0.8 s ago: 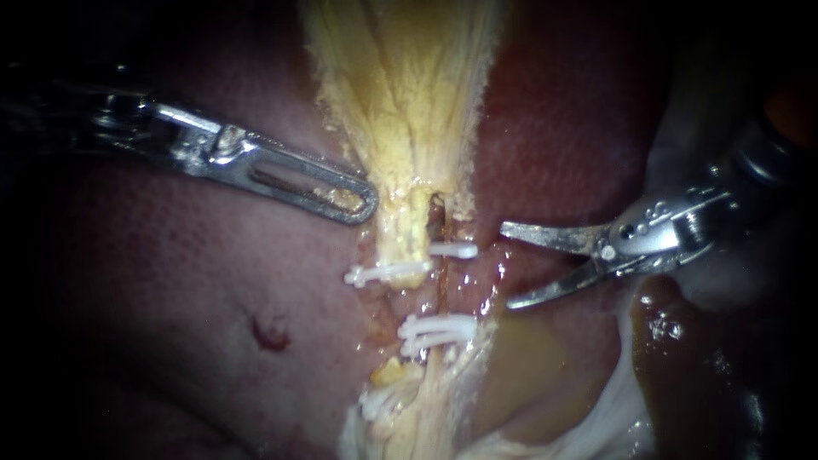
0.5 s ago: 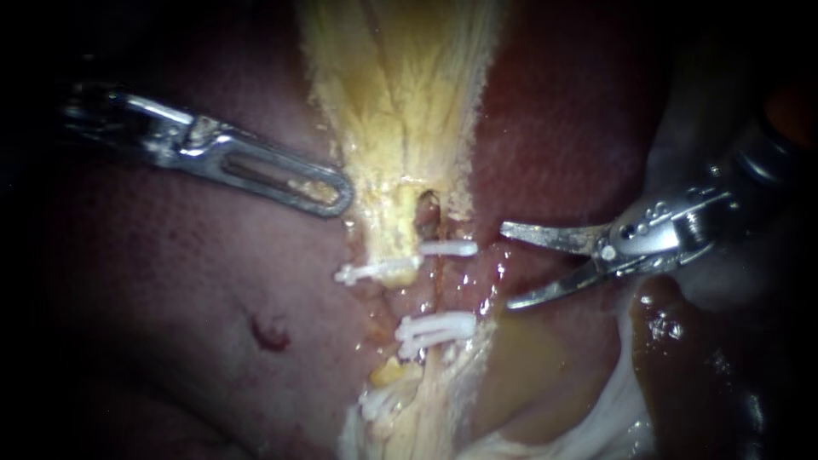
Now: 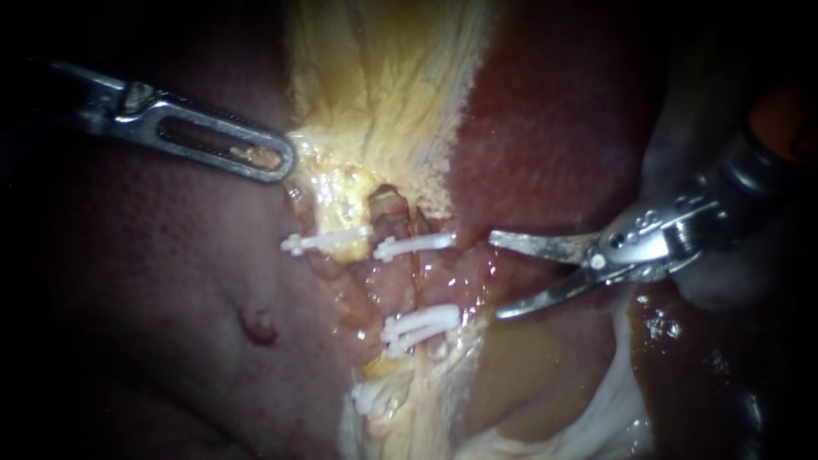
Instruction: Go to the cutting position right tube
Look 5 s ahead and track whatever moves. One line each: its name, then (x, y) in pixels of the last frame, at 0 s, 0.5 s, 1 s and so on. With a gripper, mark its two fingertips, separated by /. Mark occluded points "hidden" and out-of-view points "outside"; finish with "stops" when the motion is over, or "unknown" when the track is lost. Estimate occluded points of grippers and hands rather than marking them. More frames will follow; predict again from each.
thin reddish tube: (418, 275) (418, 275) (418, 275) (418, 275) (418, 275) (416, 276) (412, 279) (410, 280) (403, 279) (396, 283) (391, 286)
white surgical clip: (414, 245) (414, 245) (414, 245) (414, 245) (414, 245) (411, 248) (407, 251) (405, 252) (399, 252) (393, 256) (389, 259)
pair of white surgical clips: (421, 328) (421, 328) (421, 328) (421, 328) (421, 328) (418, 335) (414, 340) (412, 341) (405, 341) (399, 344) (395, 346)
right gripper: (491, 236)/(496, 314) (456, 258)/(456, 330) (437, 262)/(432, 328) (415, 266)/(408, 328) (382, 271)/(388, 329) (371, 273)/(380, 332) (366, 279)/(377, 338) (362, 280)/(376, 340) (354, 279)/(371, 337) (343, 286)/(363, 344) (333, 291)/(356, 350)

